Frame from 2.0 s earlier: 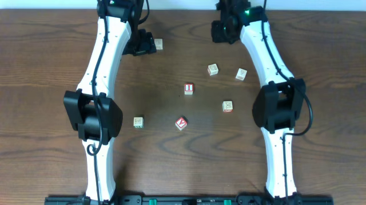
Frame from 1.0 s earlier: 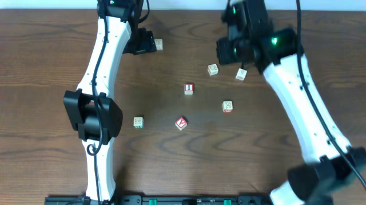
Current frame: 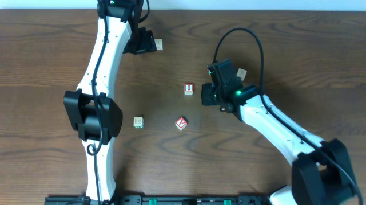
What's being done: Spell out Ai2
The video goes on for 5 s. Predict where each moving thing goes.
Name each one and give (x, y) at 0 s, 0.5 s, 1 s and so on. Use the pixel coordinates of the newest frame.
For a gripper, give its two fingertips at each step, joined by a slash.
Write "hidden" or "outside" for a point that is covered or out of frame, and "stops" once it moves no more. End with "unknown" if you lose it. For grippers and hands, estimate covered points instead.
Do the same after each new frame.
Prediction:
robot's right gripper: (205, 93)/(212, 93) (202, 88)/(208, 88) (201, 86)/(207, 87) (201, 89)/(207, 89) (201, 89)/(207, 89) (199, 91)/(205, 91) (199, 92)/(206, 91) (198, 93)/(207, 92) (197, 93)/(208, 92) (197, 92)/(207, 91) (197, 88)/(208, 88)

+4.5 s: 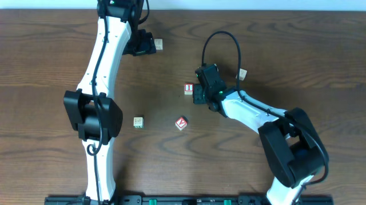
robot's right gripper: (197, 92)/(207, 91) (197, 88)/(208, 88) (195, 75)/(207, 74) (207, 75)/(207, 75) (212, 87)/(212, 87) (214, 85)/(214, 85) (211, 86)/(211, 86) (210, 88)/(210, 88) (207, 87)/(207, 87) (205, 86)/(205, 86) (206, 89)/(206, 89)

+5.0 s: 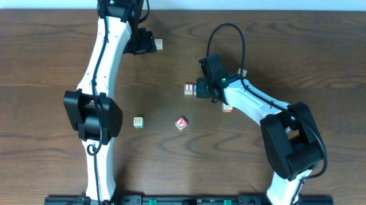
robot's left gripper: (121, 56)/(147, 51) (121, 56)/(147, 51) (121, 56)/(147, 51) (121, 56)/(147, 51) (120, 58)/(147, 53) (120, 58)/(147, 54) (123, 62)/(150, 59) (153, 76)/(179, 78) (179, 87)/(204, 91) (181, 87)/(206, 92) (182, 97)/(204, 99)
robot's right gripper: (206, 89)/(206, 89) (205, 90)/(205, 90) (203, 88)/(203, 88) (205, 86)/(205, 86) (215, 61)/(222, 61) (206, 57)/(233, 56) (222, 34)/(254, 32) (256, 23)/(292, 26) (290, 28)/(330, 35) (300, 60)/(344, 68) (322, 116)/outside

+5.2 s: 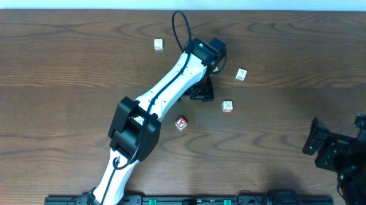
robot's left gripper: (181, 100)/(202, 101) (168, 112)/(191, 110) (165, 124)/(188, 121) (166, 126)/(191, 119) (174, 127)/(199, 120) (173, 129)/(196, 116) (173, 129)/(193, 115) (173, 132)/(192, 118) (177, 130)/(193, 118) (179, 129)/(191, 119) (179, 128)/(190, 120)
robot's right gripper: (315, 120)/(362, 131) (317, 118)/(364, 129) (314, 126)/(361, 136) (313, 127)/(360, 138) (313, 128)/(360, 139) (313, 129)/(359, 140) (313, 129)/(359, 140) (312, 130)/(359, 141) stops

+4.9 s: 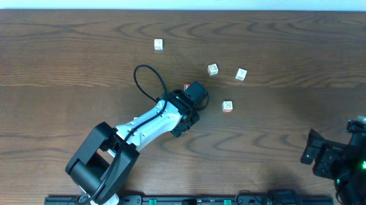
robot's left gripper: (179, 128)/(190, 120) (177, 128)/(188, 120) (176, 128)/(187, 120) (177, 127)/(186, 120) (177, 130)/(186, 123) (179, 129)/(185, 124) (179, 129)/(185, 125) (177, 127)/(184, 125) (171, 124)/(178, 124) (168, 122)/(174, 124) (167, 119)/(172, 123)

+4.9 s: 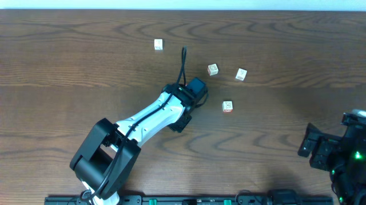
red letter A block: hidden hidden hidden (173, 93) (165, 91) (169, 83) (172, 83) (175, 86) (175, 89) stops
robot's left gripper: (167, 118)/(172, 123) (172, 113)/(176, 119) (172, 94)/(175, 100) (170, 88)/(171, 95) (163, 88)/(164, 94) (166, 80)/(167, 86) (170, 81)/(171, 87) (174, 84)/(174, 90) (173, 87)/(173, 93) stops
robot's right gripper: (310, 126)/(355, 136) (311, 126)/(356, 136) (313, 124)/(359, 134) (315, 119)/(363, 129) (314, 116)/(362, 126) (309, 107)/(355, 115) (310, 104)/(356, 111) stops

